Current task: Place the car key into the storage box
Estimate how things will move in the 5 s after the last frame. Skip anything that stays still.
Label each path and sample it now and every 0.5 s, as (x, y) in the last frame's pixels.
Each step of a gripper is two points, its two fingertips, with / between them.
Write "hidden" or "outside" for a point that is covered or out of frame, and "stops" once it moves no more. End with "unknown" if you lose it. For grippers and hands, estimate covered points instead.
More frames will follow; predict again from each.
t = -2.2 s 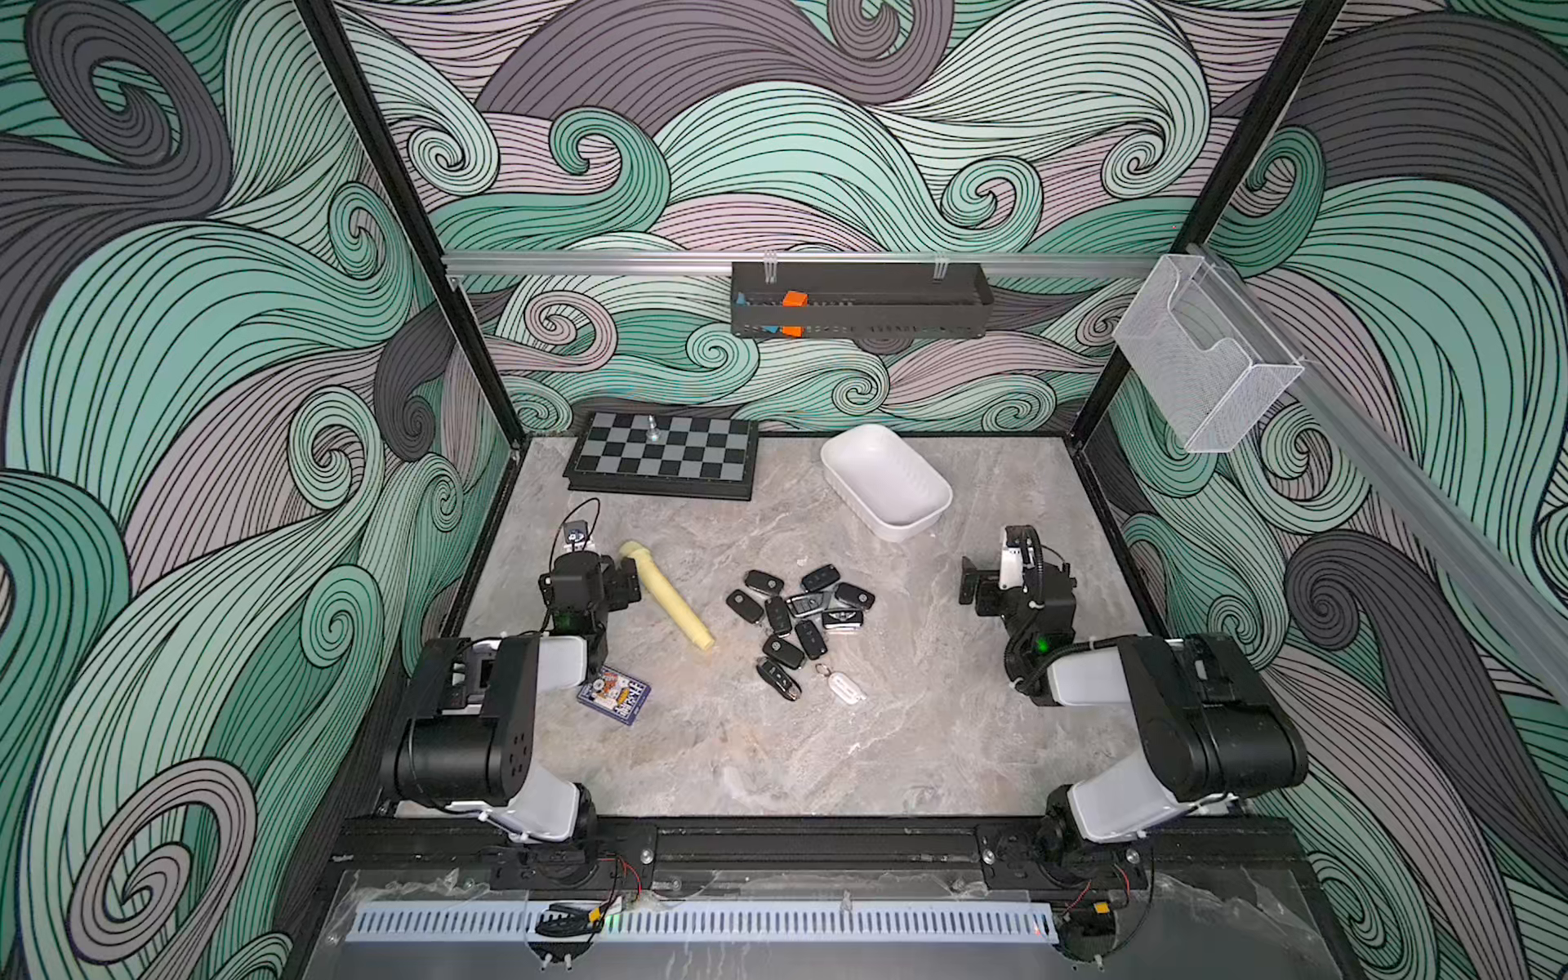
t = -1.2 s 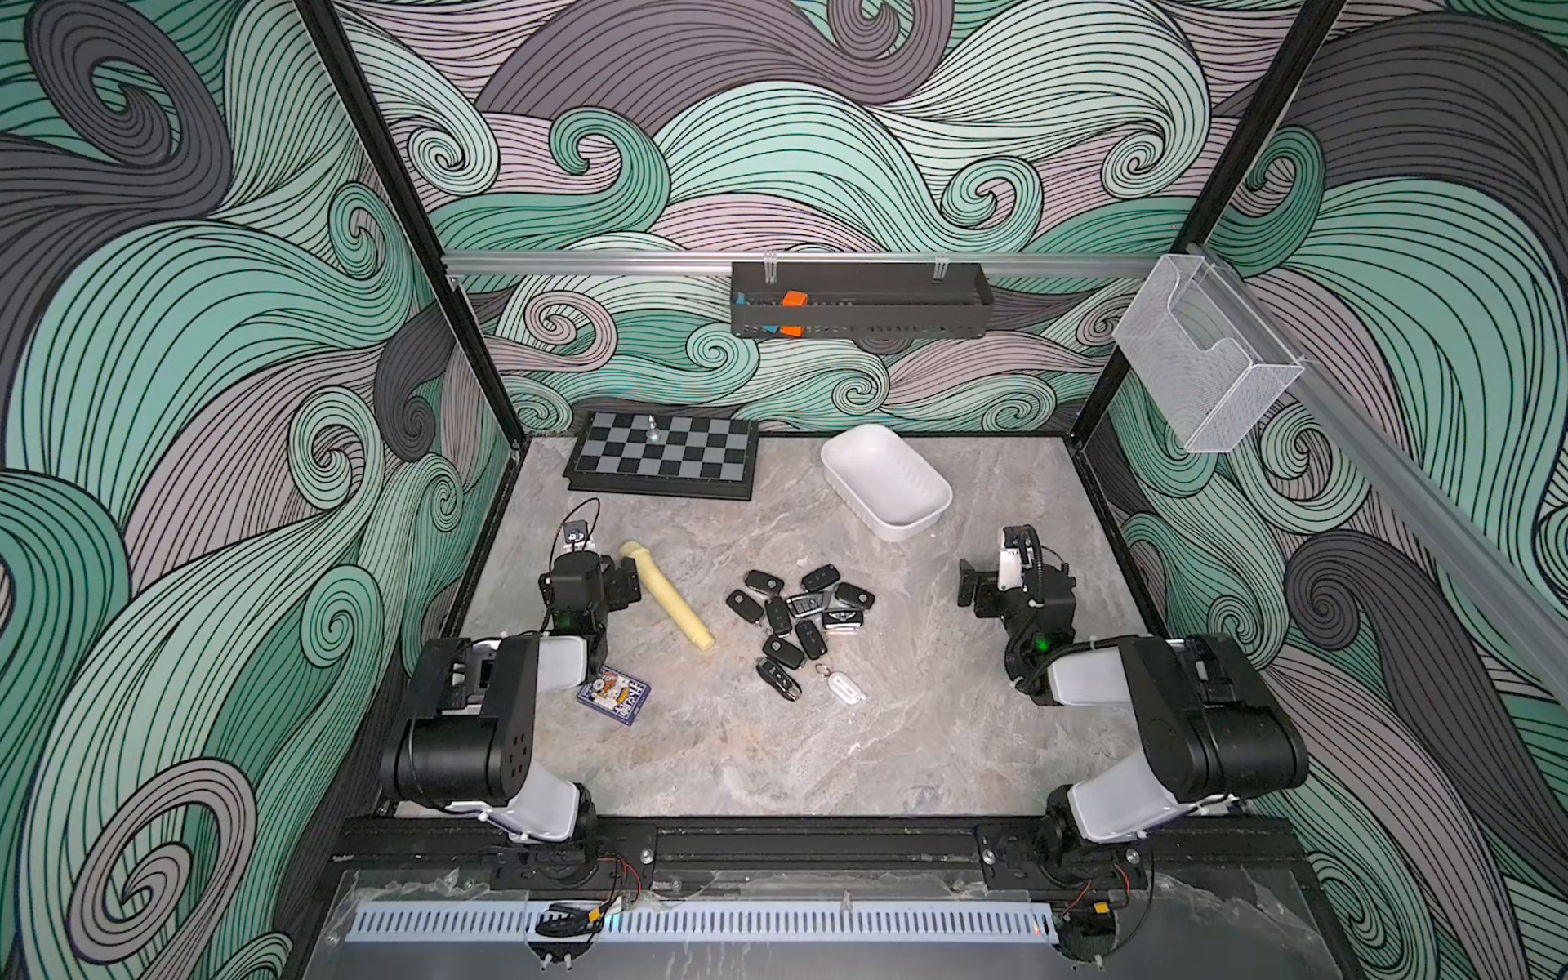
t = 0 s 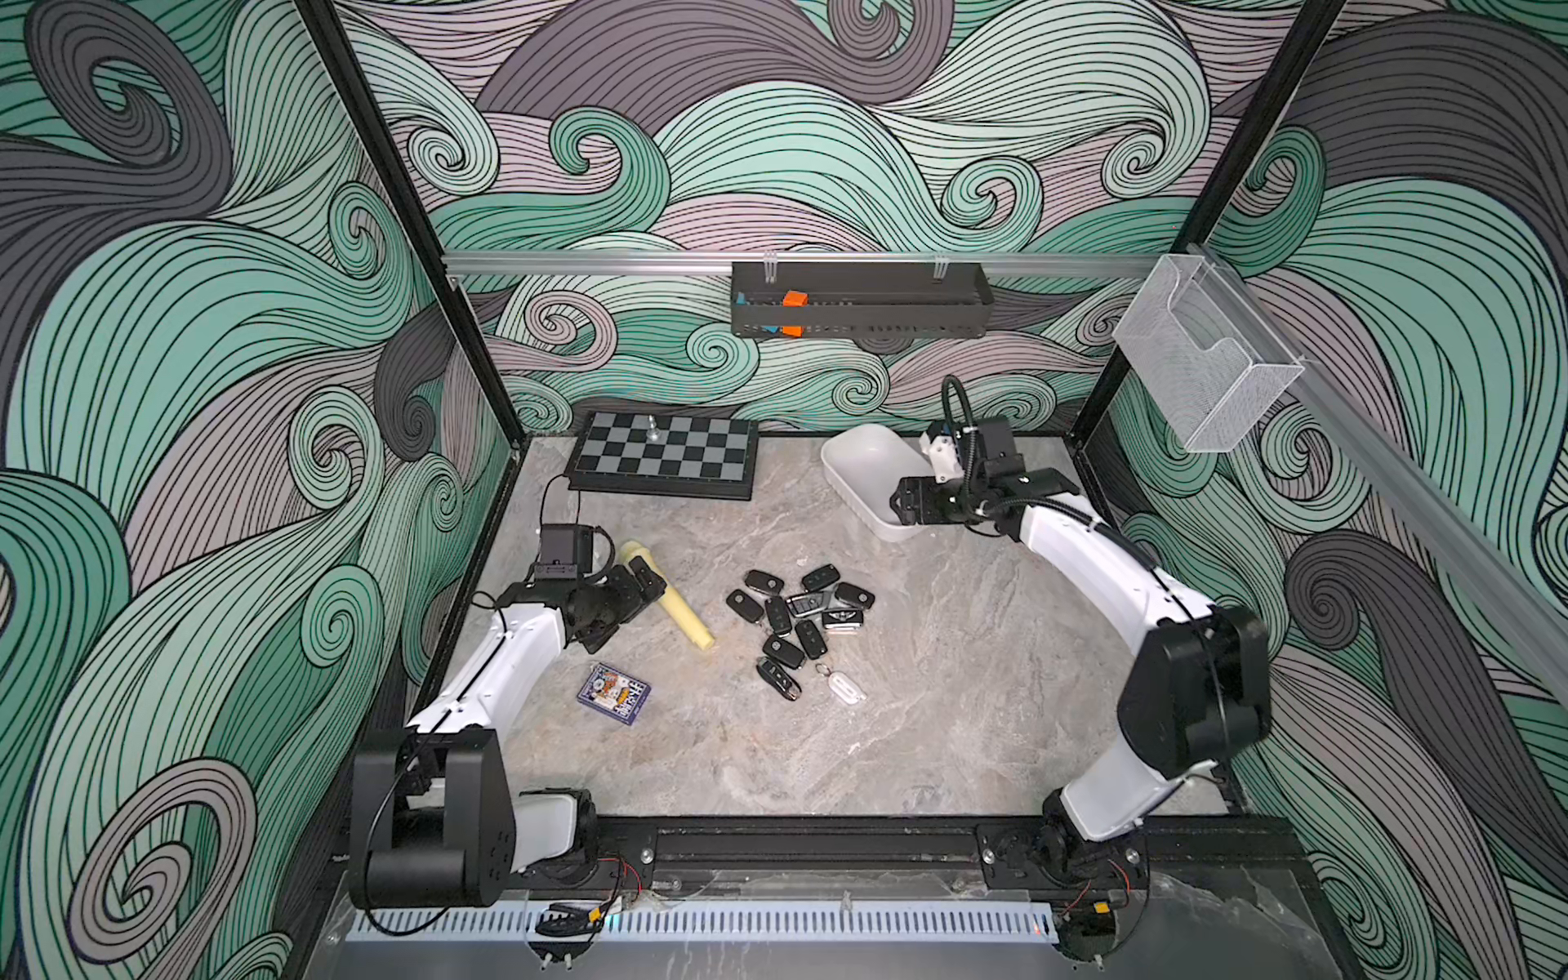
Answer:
white storage box: (887, 480) (887, 480) (888, 481) (905, 493) (949, 542) (973, 602) (970, 620) stops
robot's left gripper: (618, 623)/(662, 584) (630, 638)/(675, 601) (633, 645)/(677, 607) (633, 643)/(677, 605) (644, 644)/(689, 609) (657, 676)/(705, 645) (659, 694)/(708, 661) stops
robot's right gripper: (893, 502)/(936, 501) (858, 496)/(890, 491) (853, 515)/(869, 511) (867, 514)/(869, 513) (920, 555)/(922, 555) (938, 639)/(941, 639) (905, 658)/(926, 657) (882, 671)/(915, 665) (851, 702)/(884, 686) (828, 695)/(859, 675) (831, 707)/(859, 686)

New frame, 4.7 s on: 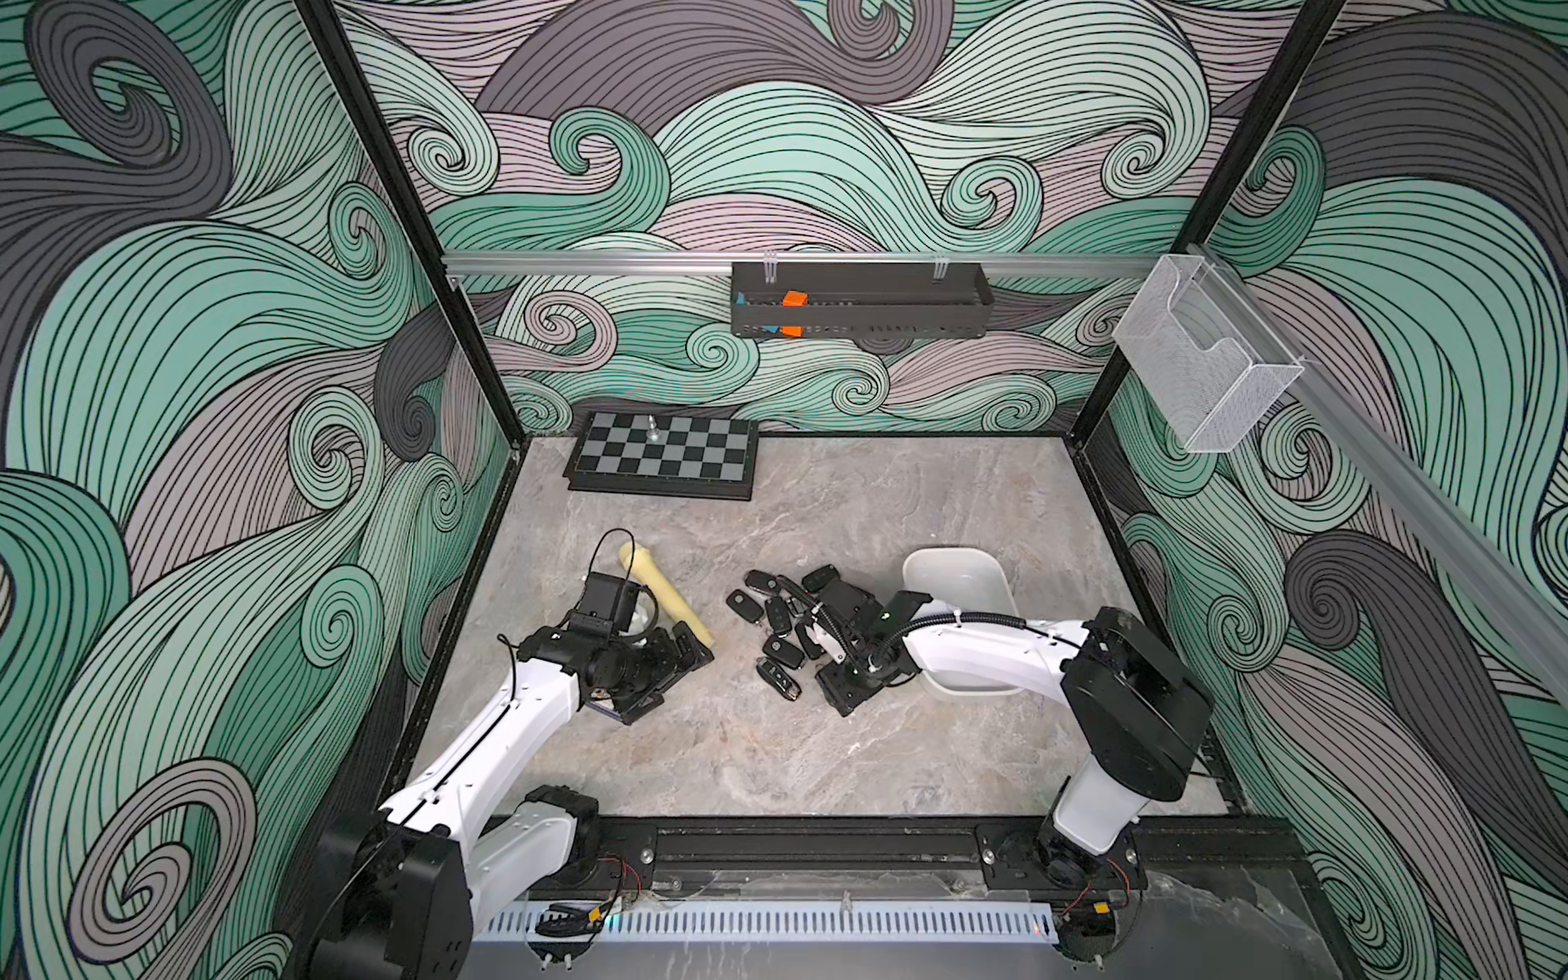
robot's right gripper: (829, 701)/(860, 679) (834, 705)/(858, 686) (839, 699)/(854, 687) (847, 656)/(862, 646) (917, 596)/(935, 592) (923, 605)/(940, 602) (896, 591)/(918, 590) (900, 577)/(929, 576) (893, 616)/(924, 611) (846, 679)/(878, 665) (793, 717)/(826, 690)

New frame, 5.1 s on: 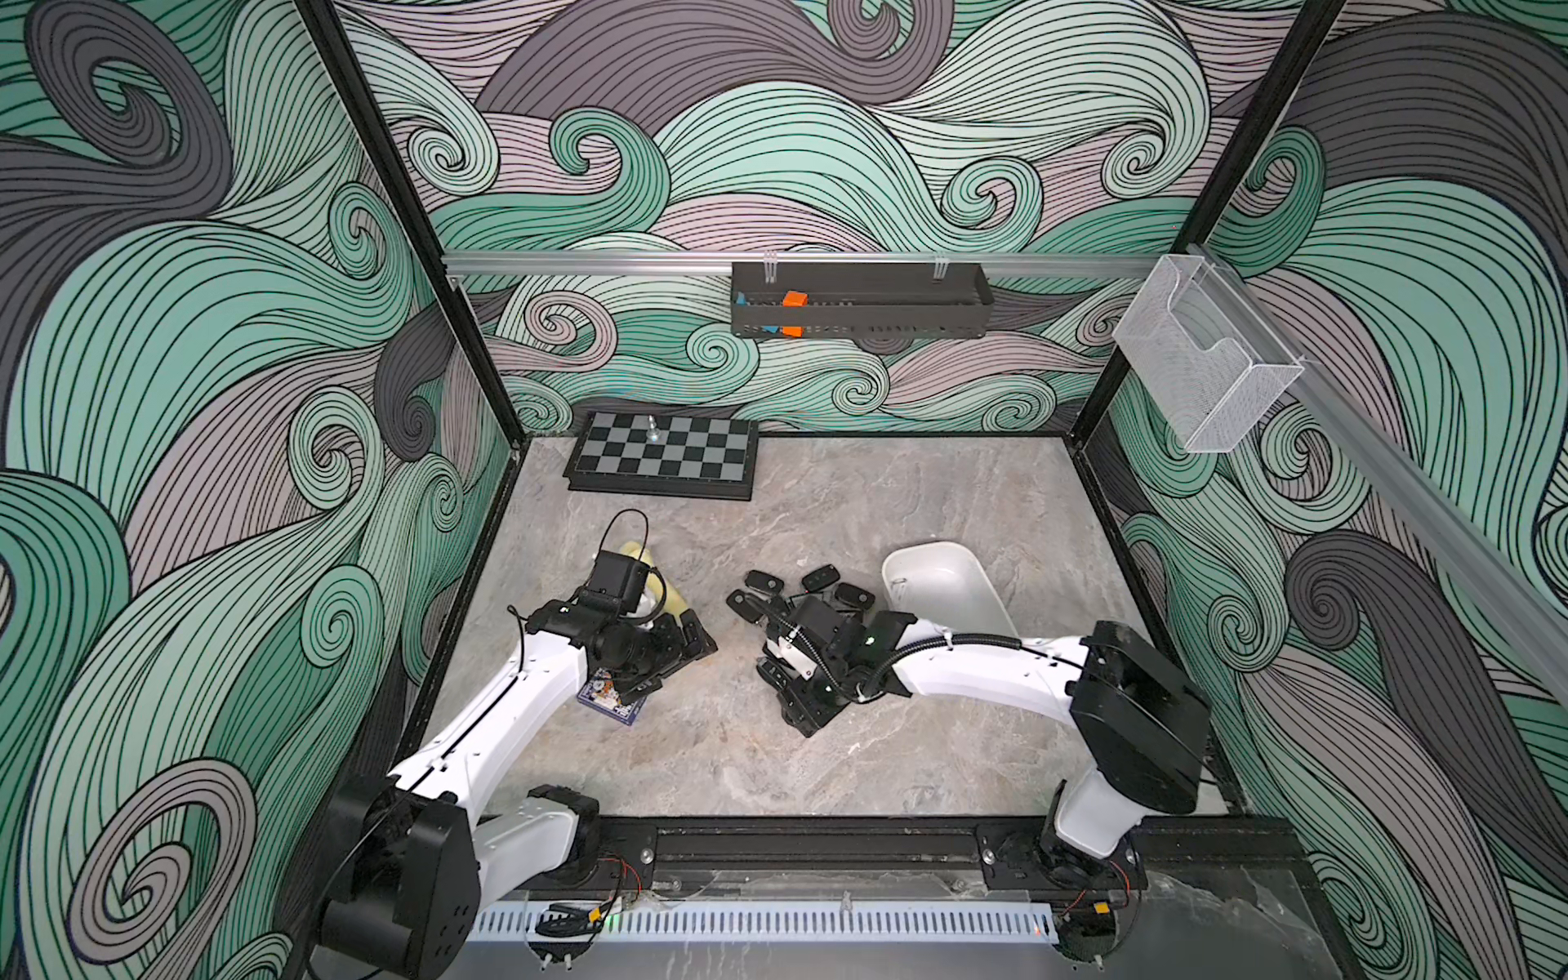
black car key with silver buttons: (779, 679) hidden hidden hidden hidden hidden hidden hidden (921, 586) stops
robot's left gripper: (663, 682)/(715, 648) (651, 687)/(704, 654) (641, 686)/(694, 652) (639, 686)/(692, 652) (642, 689)/(695, 654) (668, 664)/(720, 631) (685, 645)/(738, 616) (681, 656)/(734, 626) (672, 672)/(726, 640) stops
robot's right gripper: (786, 719)/(819, 691) (775, 717)/(806, 686) (755, 698)/(779, 673) (760, 690)/(772, 677) (769, 670)/(782, 657) (839, 639)/(855, 630) (905, 593)/(922, 589) (924, 591)/(941, 590) (913, 583)/(929, 583) (909, 580)/(935, 580) (909, 569)/(941, 571)

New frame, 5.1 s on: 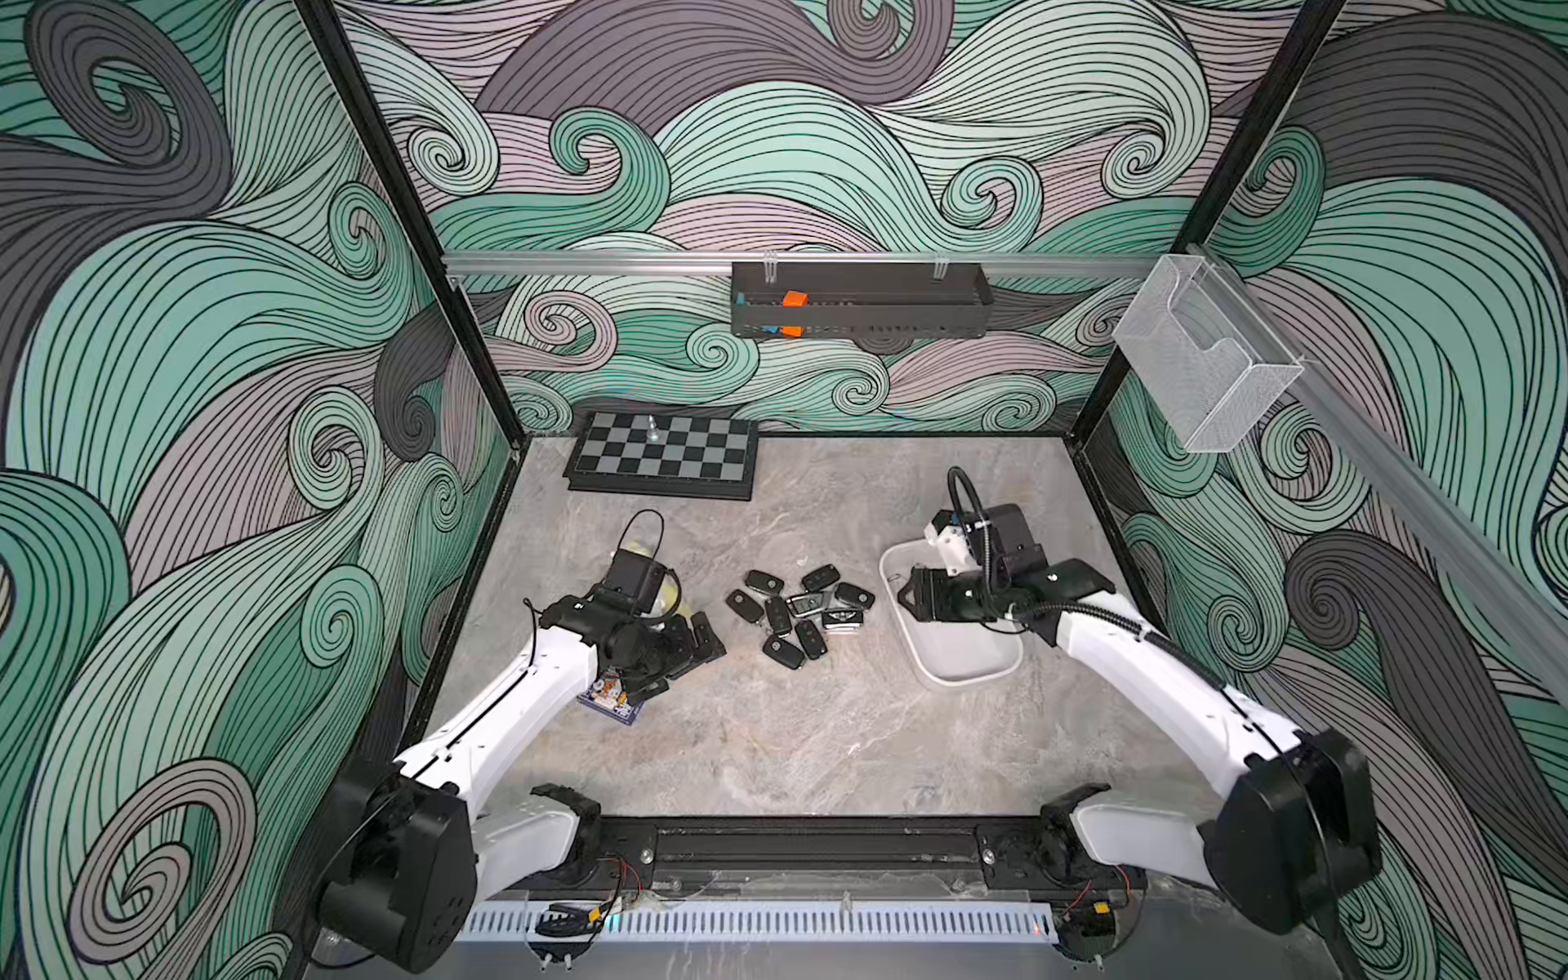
robot's left gripper: (670, 685)/(724, 652) (673, 699)/(724, 661) (689, 666)/(738, 628) (685, 682)/(734, 645) (680, 684)/(730, 647) (678, 685)/(729, 647) (677, 686)/(728, 649) (699, 647)/(749, 614) stops
robot's right gripper: (898, 598)/(930, 599) (877, 683)/(906, 680) (825, 658)/(854, 650) (800, 643)/(827, 633) (799, 647)/(826, 637) (806, 646)/(827, 635) (814, 649)/(830, 640) (846, 631)/(864, 622) (916, 590)/(936, 587) (943, 582)/(962, 581) (937, 584)/(956, 583)

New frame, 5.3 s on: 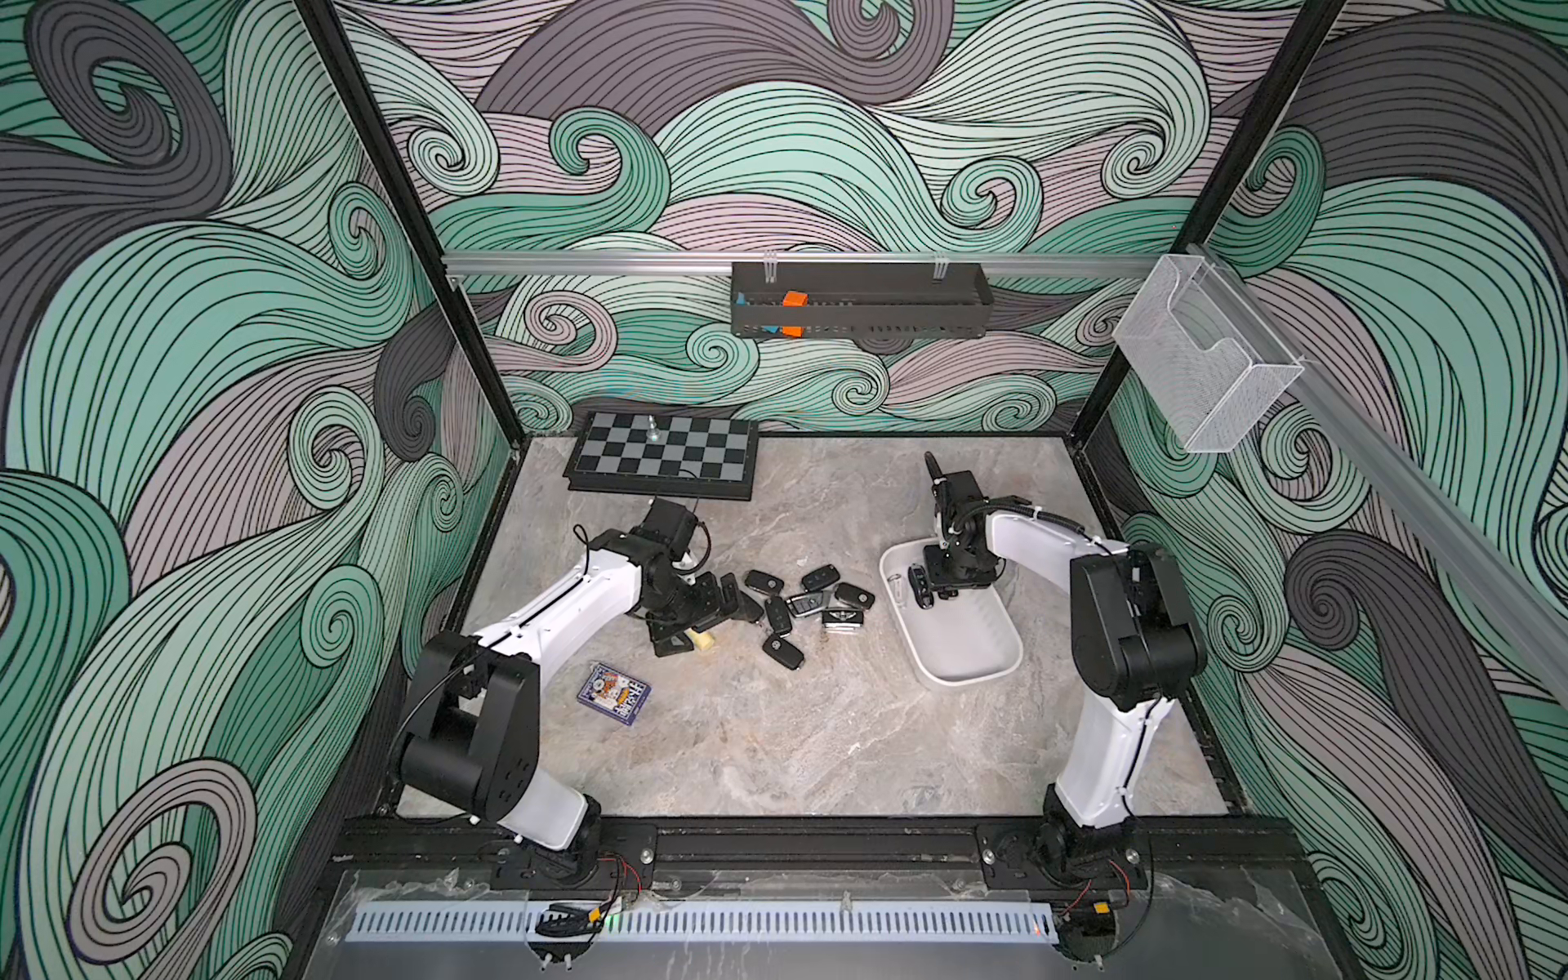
robot's left gripper: (695, 646)/(749, 618) (696, 644)/(750, 617) (701, 651)/(756, 626) (719, 655)/(774, 636) (734, 665)/(788, 645) (759, 662)/(800, 642) (762, 660)/(798, 640) (765, 671)/(796, 652) (768, 672)/(790, 656) (759, 676)/(776, 664) (765, 657)/(785, 647)
robot's right gripper: (932, 583)/(960, 582) (963, 574)/(1004, 575) (979, 622)/(990, 623) (976, 648)/(981, 649) (949, 616)/(1008, 630) (931, 618)/(979, 631) (919, 644)/(960, 652) stops

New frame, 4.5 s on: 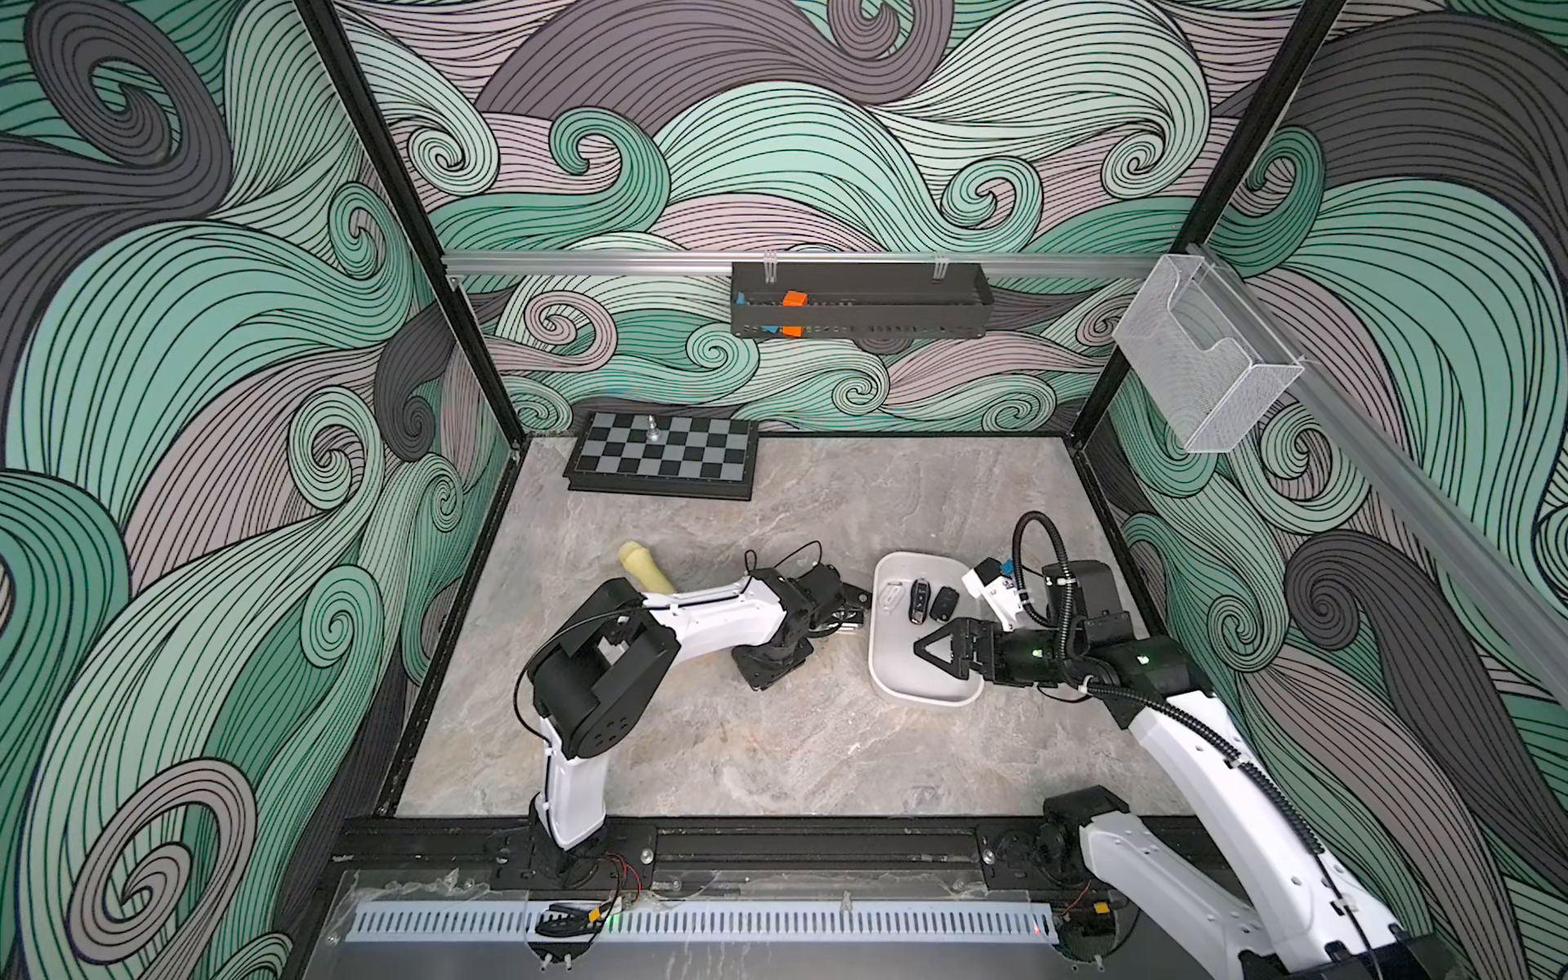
robot's left gripper: (759, 676)/(776, 664) (765, 657)/(785, 647) (834, 617)/(855, 613) (897, 625)/(919, 626) (896, 649)/(918, 653) (889, 654)/(913, 660) (895, 632)/(935, 636) (811, 608)/(856, 603) (701, 628)/(758, 602) (682, 621)/(731, 589) (692, 611)/(737, 575)
robot's right gripper: (914, 649)/(953, 657) (917, 649)/(959, 659) (940, 645)/(993, 661) (966, 629)/(1021, 647) (978, 623)/(1033, 646) (977, 623)/(1032, 646) (968, 613)/(1020, 634) (927, 606)/(974, 621) (837, 604)/(878, 608) (799, 599)/(834, 599) (824, 593)/(860, 590)

